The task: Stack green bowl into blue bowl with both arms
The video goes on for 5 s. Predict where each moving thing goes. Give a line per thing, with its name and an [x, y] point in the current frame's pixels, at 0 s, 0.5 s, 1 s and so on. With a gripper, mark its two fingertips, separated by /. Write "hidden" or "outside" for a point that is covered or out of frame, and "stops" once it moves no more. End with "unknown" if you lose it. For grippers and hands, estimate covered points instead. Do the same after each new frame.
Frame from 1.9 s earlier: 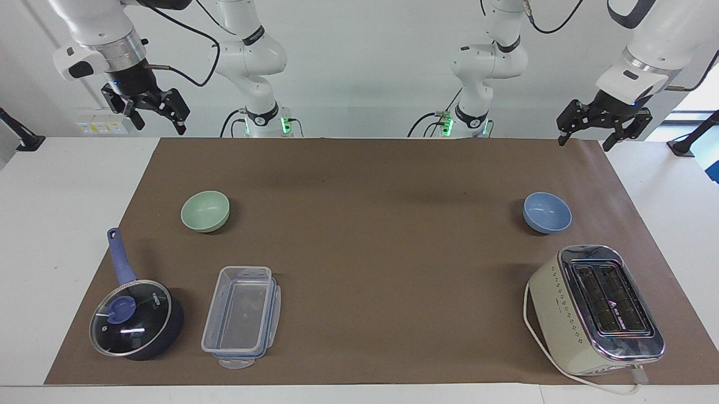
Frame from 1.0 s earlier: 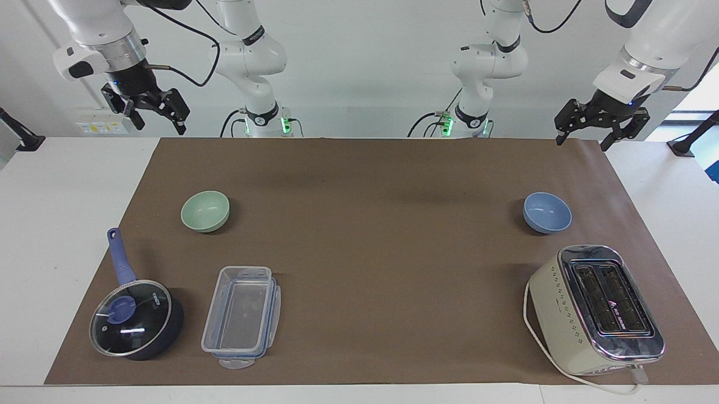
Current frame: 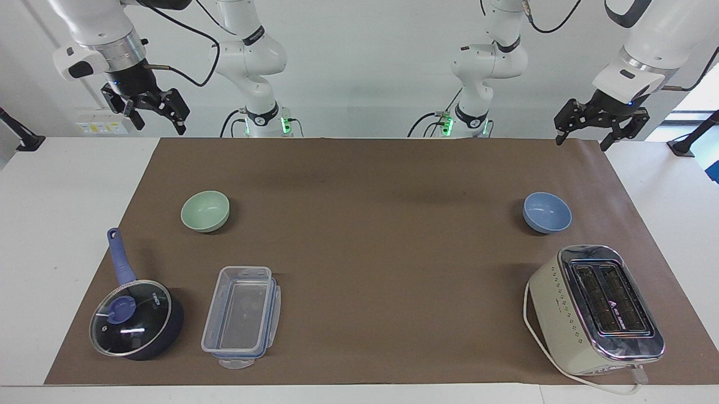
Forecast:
blue bowl: [547, 212] [547, 212] [547, 212] [547, 212] [547, 212] [547, 212] [547, 212] [545, 212] [540, 209] [519, 203] [467, 199]
robot's left gripper: [562, 142]/[603, 147] [562, 142]/[603, 147] [565, 143]/[606, 148] [577, 159]/[615, 165] [579, 178]/[613, 186] [572, 197]/[603, 207] [562, 213]/[587, 221] [561, 218]/[573, 221] [565, 219]/[567, 220] [545, 208]/[546, 209] [486, 205]/[487, 206]

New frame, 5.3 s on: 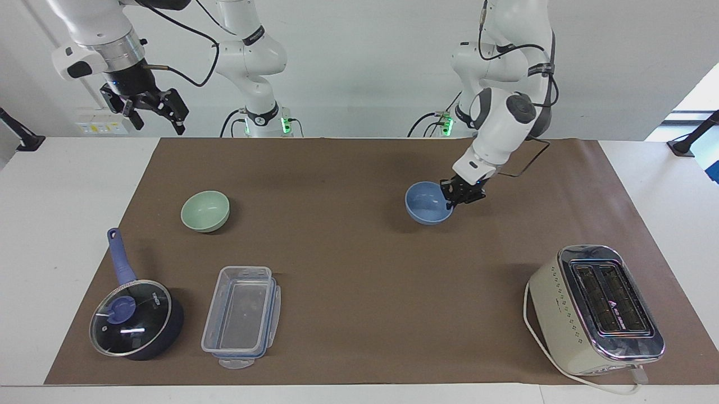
blue bowl: [429, 202] [386, 205] stops
green bowl: [206, 211] [206, 211] [206, 211] [206, 211] [206, 211] [206, 211] [206, 211] [206, 211] [208, 215] [205, 206] [223, 199]
robot's left gripper: [449, 209]/[450, 209] [405, 211]/[407, 211] [399, 209]/[408, 211] [400, 210]/[429, 215] [464, 213]/[497, 218] [524, 179]/[564, 187] [552, 147]/[596, 154] stops
robot's right gripper: [142, 127]/[180, 132] [139, 127]/[177, 132] [140, 128]/[178, 133] [136, 141]/[176, 142] [147, 181]/[184, 180] [162, 214]/[194, 212] [168, 215]/[198, 213] [178, 217]/[197, 216] [188, 218]/[189, 218] [180, 211]/[181, 211] [191, 207]/[193, 206]

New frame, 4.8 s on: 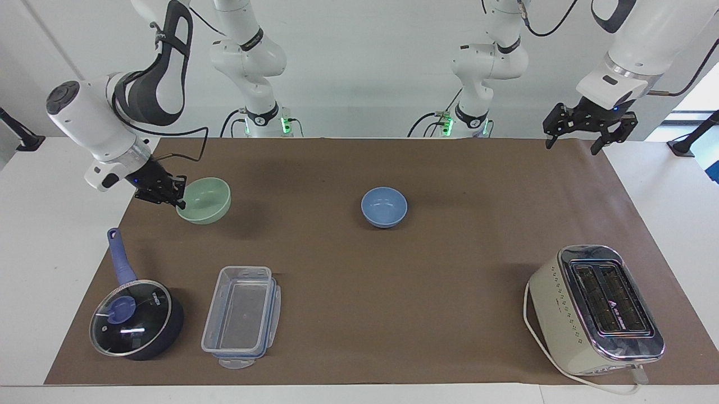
green bowl: [203, 201] [243, 196] [316, 190] [356, 188] [374, 191] [385, 196] [387, 199] stops
robot's right gripper: [181, 207]/[183, 207] [219, 205]/[221, 205] [291, 196]/[293, 196] [330, 194]/[332, 194] [348, 197]/[350, 196] [362, 201]/[363, 200] stops

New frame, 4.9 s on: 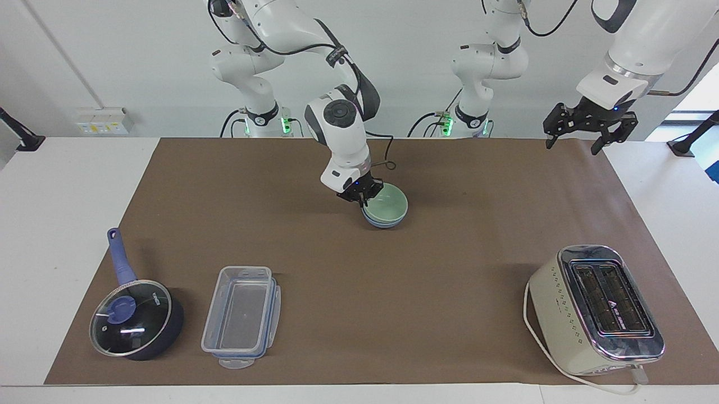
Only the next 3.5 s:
robot's right gripper: [362, 206]/[365, 205] [357, 205]/[370, 203] [304, 203]/[338, 200] [251, 176]/[288, 178] [208, 146]/[245, 151] [153, 121]/[190, 125] [158, 133]/[196, 136] [151, 131]/[192, 134]

